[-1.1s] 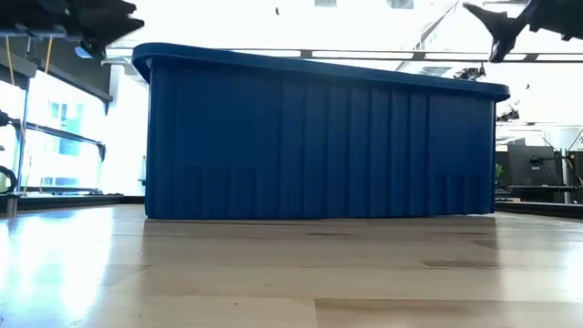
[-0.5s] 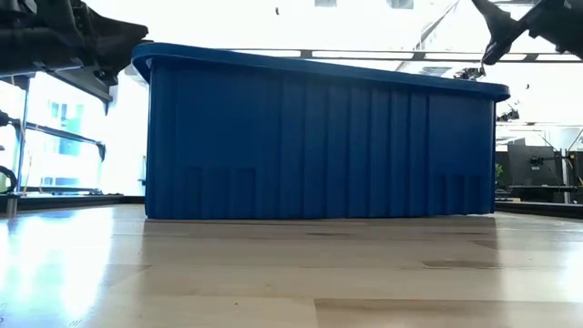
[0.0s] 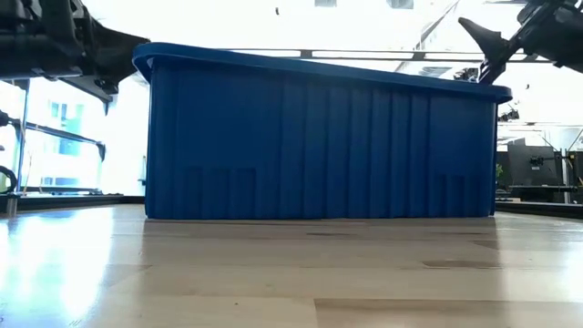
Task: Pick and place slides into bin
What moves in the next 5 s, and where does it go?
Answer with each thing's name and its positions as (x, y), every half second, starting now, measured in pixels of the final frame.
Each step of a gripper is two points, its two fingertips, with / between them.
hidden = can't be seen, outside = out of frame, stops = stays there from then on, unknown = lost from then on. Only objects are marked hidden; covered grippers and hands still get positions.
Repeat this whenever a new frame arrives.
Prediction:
robot's right gripper: outside/(456, 23) outside outside/(476, 37) (488, 44)/(460, 76) stops

